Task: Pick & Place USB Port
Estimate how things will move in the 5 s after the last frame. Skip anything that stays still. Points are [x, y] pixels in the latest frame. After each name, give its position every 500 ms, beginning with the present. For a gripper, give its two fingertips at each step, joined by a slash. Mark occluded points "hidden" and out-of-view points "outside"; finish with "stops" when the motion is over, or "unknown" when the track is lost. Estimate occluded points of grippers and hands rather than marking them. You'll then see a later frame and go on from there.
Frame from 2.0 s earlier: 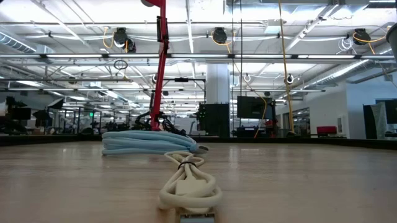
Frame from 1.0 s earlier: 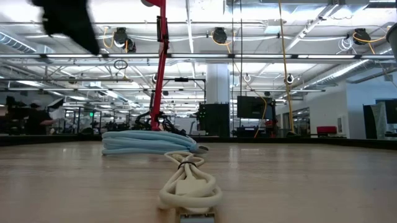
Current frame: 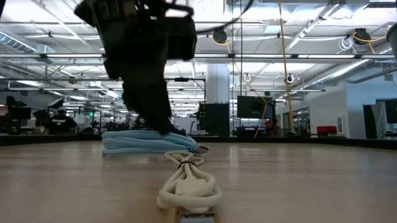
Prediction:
cream bundled cable: [189, 185] [189, 185] [189, 185] [189, 185] [189, 185] [189, 185] [189, 185] [213, 184] [182, 146] [110, 82] [39, 18]
robot's left gripper: [167, 125]/[166, 109] [186, 88]/[191, 51] [201, 39]/outside [186, 105]/[188, 85] [175, 124]/[199, 112] [160, 120]/[197, 96] [155, 158]/[194, 140] [208, 164]/[238, 146] [207, 175]/[208, 174] [155, 71]/[155, 71] outside
robot's right gripper: outside outside outside outside [286, 15]/[296, 13] stops

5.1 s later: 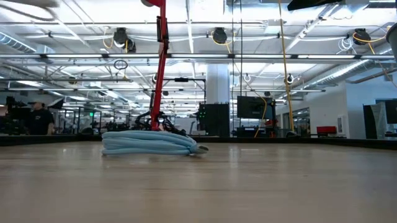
robot's left gripper: outside outside outside outside outside outside outside outside [96, 40]/[95, 35] [133, 104]/[128, 101] [122, 161]/[113, 161]
robot's right gripper: [287, 15]/[296, 13] [287, 15]/[296, 13] [287, 15]/[296, 13] [287, 15]/[296, 13] [287, 15]/[296, 13] [287, 15]/[296, 13] [287, 15]/[296, 13] [287, 15]/[296, 13] [292, 2]/[301, 3] outside outside

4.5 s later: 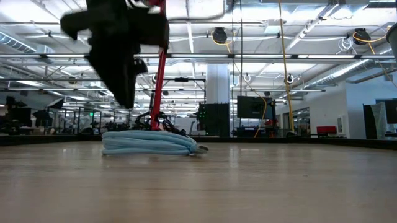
light blue coiled cable: [151, 143] [152, 144] [153, 145] [154, 146] [153, 146] [152, 146] [152, 139] [158, 88] [169, 31] [174, 37] [180, 40]
robot's left gripper: [133, 104]/[128, 101] [122, 161]/[113, 161] [139, 123]/[133, 120] [137, 126]/[129, 122] [132, 143]/[120, 141] [131, 155]/[116, 155] [123, 155]/[120, 155] [164, 94]/[164, 94] [184, 19]/[185, 19] [196, 47]/[198, 48] [198, 44]/[200, 45]
robot's right gripper: outside outside outside outside outside outside outside outside [272, 0]/[279, 9] [231, 35]/[238, 48] [215, 15]/[221, 37]

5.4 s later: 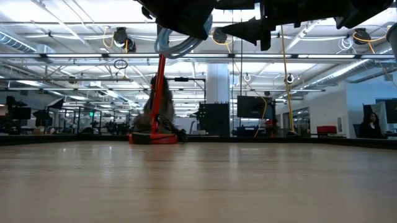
light blue coiled cable: [184, 34] [197, 34] [194, 28] [198, 32] hidden hidden hidden hidden hidden hidden hidden
robot's left gripper: [202, 37]/[204, 38] [215, 34]/[217, 34] [217, 33]/[219, 35] [220, 34]/[224, 36] [189, 7]/[197, 14] outside outside outside outside outside outside
robot's right gripper: [215, 14]/[221, 36] [215, 13]/[221, 35] [215, 14]/[221, 35] [217, 20]/[219, 30] [220, 20]/[220, 23] outside outside outside outside outside outside

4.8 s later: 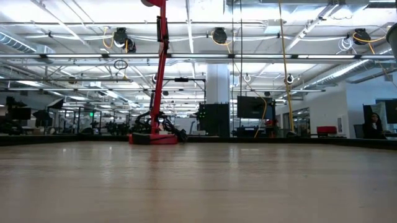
light blue coiled cable: hidden hidden hidden hidden hidden [273, 5] [261, 25] [263, 38] [285, 40] [312, 34] [347, 15]
robot's left gripper: outside outside outside [180, 0]/[182, 1] [198, 49]/[200, 49] [215, 61]/[218, 60] [215, 66]/[217, 65] [215, 66]/[218, 65] [208, 64]/[211, 64] [199, 79]/[202, 80] [197, 80]/[200, 81]
robot's right gripper: outside outside outside outside outside outside outside [258, 42]/[259, 44] [307, 18]/[306, 21] [316, 16]/[314, 20] outside

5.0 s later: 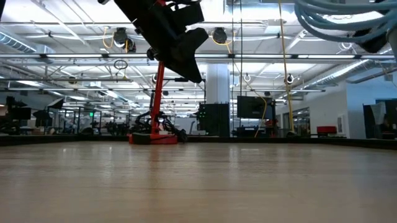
gray bin: [393, 43] [393, 43] [393, 43] [393, 43] [393, 45] [390, 50] [389, 52] stops
robot's left gripper: [197, 80]/[200, 81] [197, 80]/[200, 81] [195, 78]/[198, 79] [197, 76]/[200, 77] [200, 73]/[203, 74] [201, 72]/[204, 73] stops

